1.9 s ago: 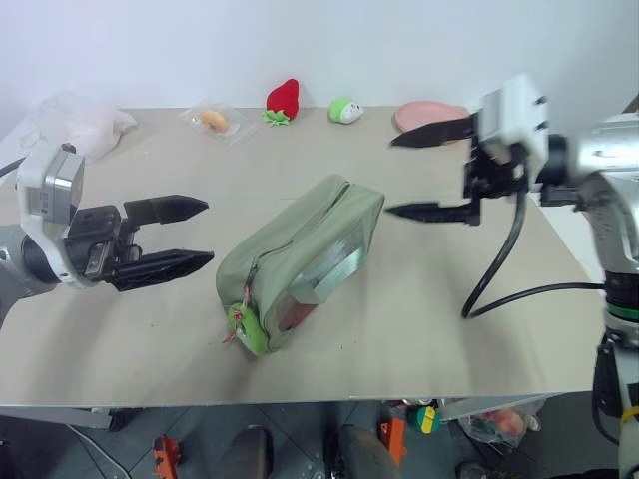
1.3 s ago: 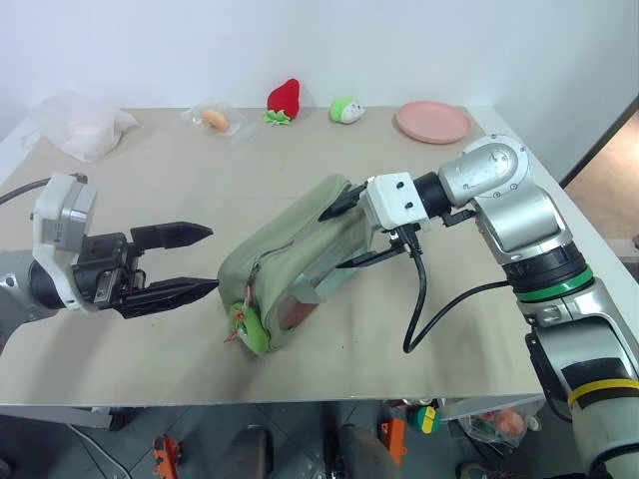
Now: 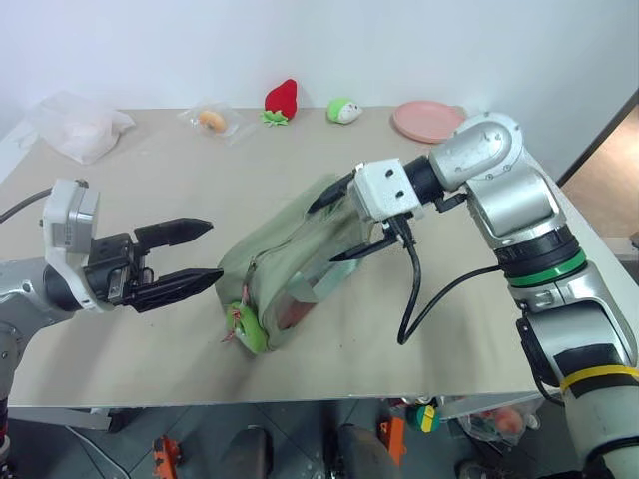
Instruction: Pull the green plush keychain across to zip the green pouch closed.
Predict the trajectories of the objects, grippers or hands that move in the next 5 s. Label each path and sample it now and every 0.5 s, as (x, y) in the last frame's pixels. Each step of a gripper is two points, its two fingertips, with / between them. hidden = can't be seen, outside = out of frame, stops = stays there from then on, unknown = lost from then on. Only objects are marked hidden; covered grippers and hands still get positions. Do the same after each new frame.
green zippered pouch: (299, 260) (299, 260) (299, 260) (297, 261) (293, 261) (290, 260) (288, 261) (288, 256) (289, 247) (281, 258) (285, 261)
green plush keychain: (246, 326) (246, 326) (246, 326) (245, 326) (243, 327) (240, 328) (235, 326) (218, 306) (197, 273) (182, 276) (188, 280)
left gripper: (214, 226)/(224, 271) (217, 225)/(228, 270) (220, 217)/(229, 262) (224, 214)/(233, 259) (226, 216)/(235, 259) (226, 216)/(235, 258) (226, 216)/(236, 259) (225, 213)/(235, 254) (207, 205)/(219, 242) (154, 206)/(172, 234) (140, 243)/(159, 267)
right gripper: (307, 213)/(329, 260) (319, 212)/(339, 258) (334, 199)/(348, 243) (361, 171)/(364, 214) (368, 168)/(366, 206) (354, 183)/(353, 218) (351, 191)/(348, 219) (357, 201)/(352, 216) (362, 213)/(355, 223) (356, 237)/(349, 246) (361, 234)/(354, 242)

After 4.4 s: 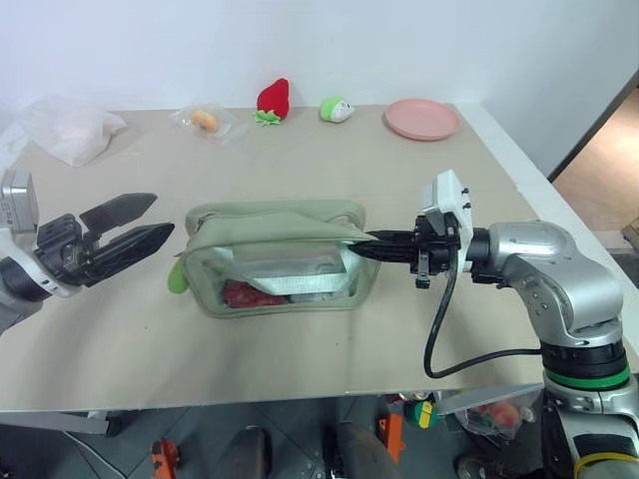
green zippered pouch: (281, 257) (283, 262) (284, 251) (284, 239) (281, 237) (277, 237) stops
green plush keychain: (181, 274) (186, 283) (190, 263) (192, 242) (190, 240) (186, 245) (184, 245) (201, 228) (222, 206) (240, 188) (230, 181)
left gripper: (158, 197)/(175, 226) (141, 242)/(161, 266) (148, 242)/(167, 268) (159, 241)/(177, 269) (156, 239)/(175, 262) (170, 244)/(187, 265) (172, 241)/(192, 256) (191, 233)/(206, 245) (210, 214)/(221, 224) (228, 201)/(235, 211) (172, 164)/(180, 178)
right gripper: (355, 237)/(347, 246) (360, 237)/(353, 245) (357, 234)/(349, 243) (352, 235)/(343, 244) (349, 232)/(340, 241) (346, 227)/(337, 236) stops

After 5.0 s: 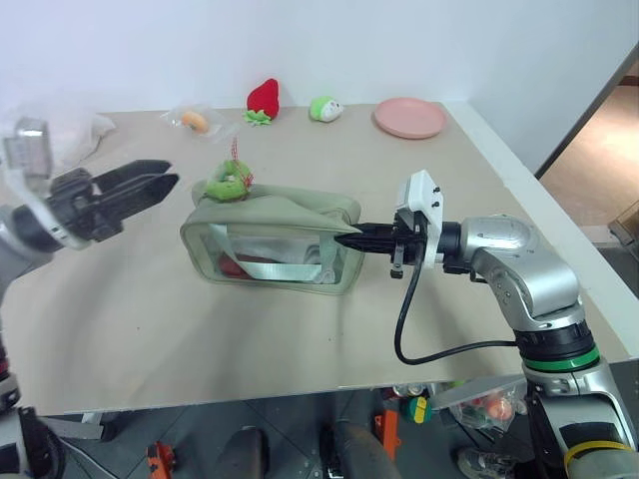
green zippered pouch: (273, 237) (273, 237) (274, 237) (276, 239) (281, 239) (281, 238) (285, 238) (286, 238) (286, 238) (310, 241) (332, 244)
green plush keychain: (230, 181) (230, 181) (230, 179) (230, 179) (234, 179) (236, 178) (240, 177) (241, 177) (239, 183) (294, 157) (349, 173)
left gripper: (172, 164)/(180, 178) (160, 223)/(169, 232) (189, 229)/(198, 236) (198, 233)/(206, 238) (201, 234)/(209, 238) (202, 234)/(210, 237) (205, 236)/(213, 239) (207, 237)/(215, 241) (208, 237)/(216, 241) (230, 239)/(237, 244) (249, 239)/(256, 244)
right gripper: (342, 228)/(333, 237) (342, 228)/(333, 237) (343, 228)/(334, 237) (344, 228)/(336, 238) (366, 217)/(354, 254) (352, 115)/(329, 168) (275, 120)/(255, 169) (230, 156)/(217, 206) (230, 179)/(225, 191) (286, 149)/(280, 161) (356, 171)/(349, 182)

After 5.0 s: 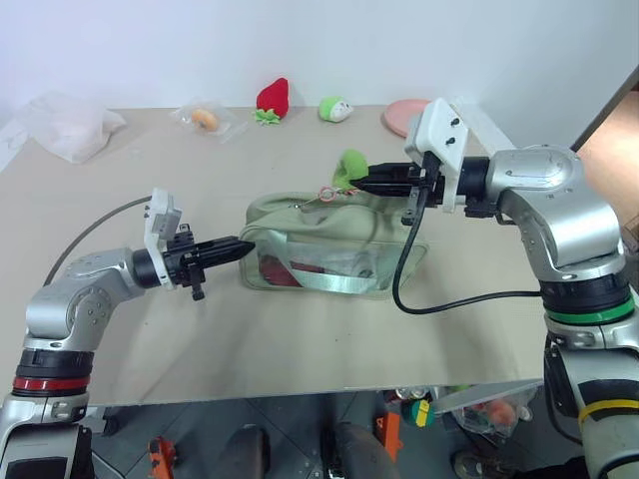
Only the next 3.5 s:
green zippered pouch: (332, 244) (321, 237) (318, 233) (316, 237) (312, 231) (310, 244) (305, 243) (305, 240)
green plush keychain: (349, 173) (296, 121) (235, 105) (321, 138) (400, 122) (422, 243) (410, 249) (394, 255)
left gripper: (249, 239)/(256, 244) (238, 239)/(246, 243) (232, 239)/(240, 244) (233, 242)/(241, 246) (229, 244)/(237, 249) (228, 250)/(236, 255) (224, 245)/(232, 249) (202, 235)/(217, 246)
right gripper: (356, 171)/(349, 182) (303, 119)/(296, 131) (241, 103)/(234, 116) (327, 137)/(321, 149) (408, 121)/(401, 133) (434, 242)/(429, 247) (421, 250)/(415, 256) (437, 240)/(415, 259)

